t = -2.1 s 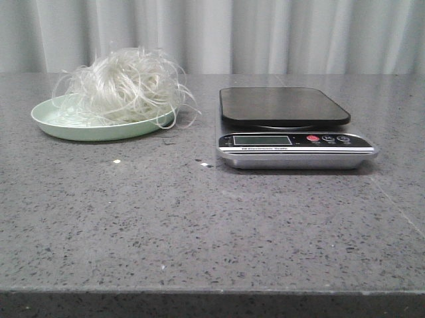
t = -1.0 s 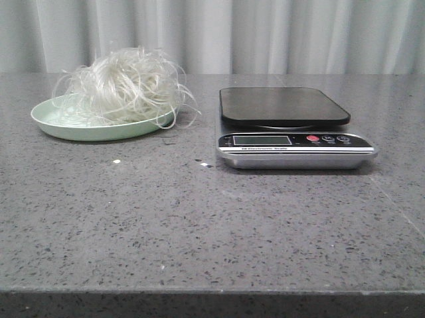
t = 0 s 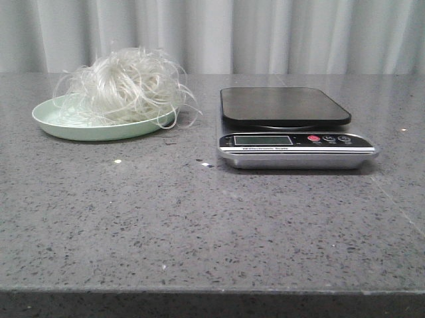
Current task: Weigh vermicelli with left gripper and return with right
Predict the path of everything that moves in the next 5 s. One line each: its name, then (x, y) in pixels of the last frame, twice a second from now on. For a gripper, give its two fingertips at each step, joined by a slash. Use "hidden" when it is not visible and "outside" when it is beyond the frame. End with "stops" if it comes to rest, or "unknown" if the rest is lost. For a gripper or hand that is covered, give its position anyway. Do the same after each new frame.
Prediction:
white vermicelli bundle: (126, 88) (126, 88) (126, 88) (126, 88) (127, 89) (130, 91) (133, 82) (137, 44) (173, 15) (254, 13) (285, 56)
left gripper: outside outside outside (50, 17)/(101, 11) (81, 69)/(131, 62) (90, 85)/(136, 79) (102, 79)/(127, 80) outside outside outside (256, 25)/(282, 28)

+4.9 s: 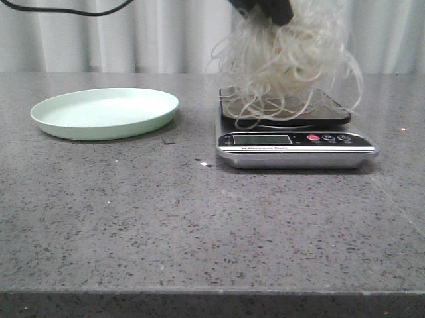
white vermicelli bundle: (287, 53) (279, 69) stops
left gripper: (258, 21)/(284, 23) (248, 42)/(274, 46) (246, 41)/(277, 45) (239, 25)/(289, 21) outside outside outside outside outside outside outside

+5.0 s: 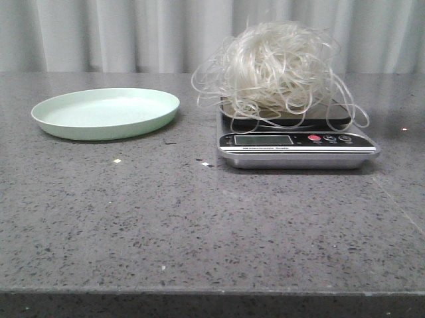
white vermicelli bundle: (278, 70) (278, 72) (276, 78) (274, 77) (284, 48) (156, 10) (121, 39) (115, 62) (113, 75) (115, 83) (122, 88)
right gripper: outside (262, 28)/(296, 32) (262, 68)/(305, 65) (261, 70)/(291, 67) (276, 32)/(303, 28) outside (111, 15)/(137, 14) (101, 39)/(130, 38) (96, 54)/(129, 53) outside outside

